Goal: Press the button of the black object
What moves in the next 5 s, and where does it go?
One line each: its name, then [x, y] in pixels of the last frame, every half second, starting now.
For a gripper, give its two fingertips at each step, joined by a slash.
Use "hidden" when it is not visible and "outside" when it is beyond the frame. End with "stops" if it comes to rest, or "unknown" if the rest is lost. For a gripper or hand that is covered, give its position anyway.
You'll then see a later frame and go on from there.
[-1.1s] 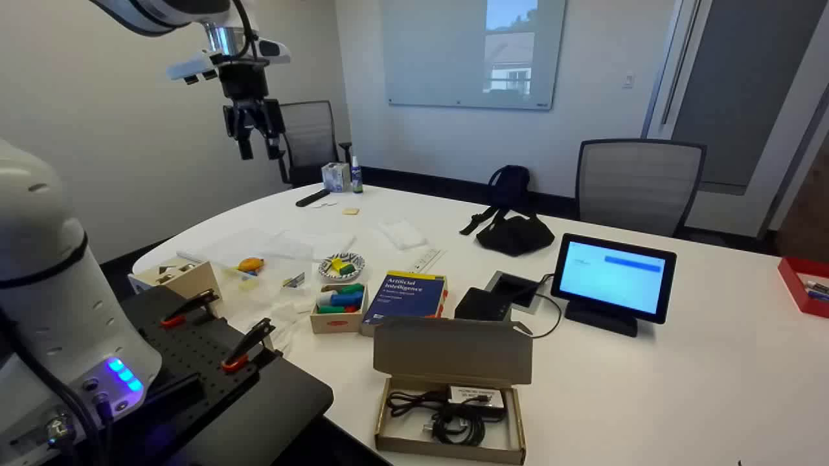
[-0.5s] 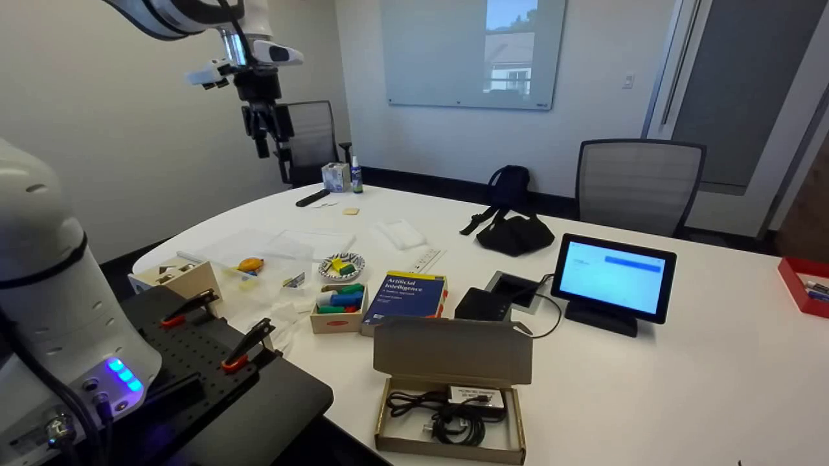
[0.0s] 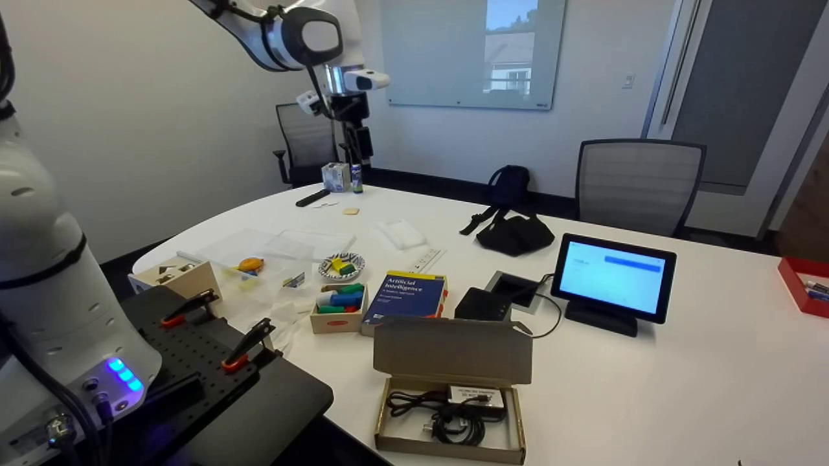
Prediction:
gripper: [367, 174]/[357, 164] [430, 205]/[428, 190] [452, 231]/[461, 214] [467, 237]/[485, 219] [460, 246]/[477, 228] [466, 283]/[478, 271] [480, 293]/[482, 291] [483, 297]/[483, 297] [485, 304]/[485, 303] [486, 304]/[486, 304] [497, 284]/[497, 284]

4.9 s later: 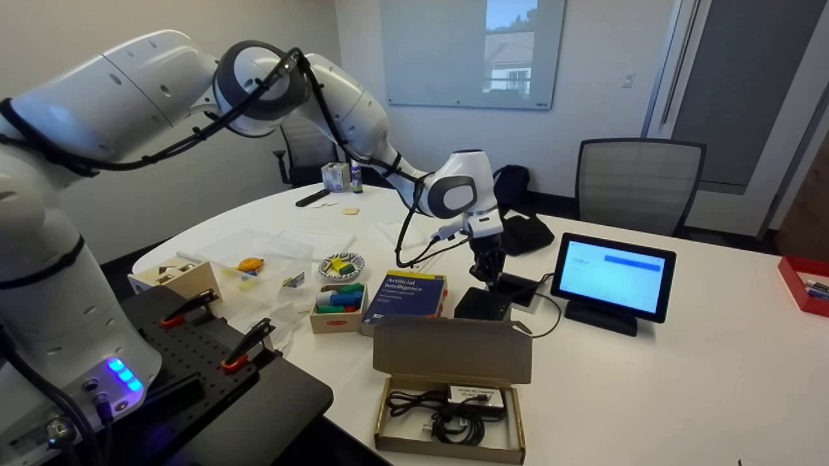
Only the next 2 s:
gripper: [495, 290]/[495, 290] [484, 259]/[487, 253] [451, 249]/[450, 236] [417, 253]/[410, 238] unknown

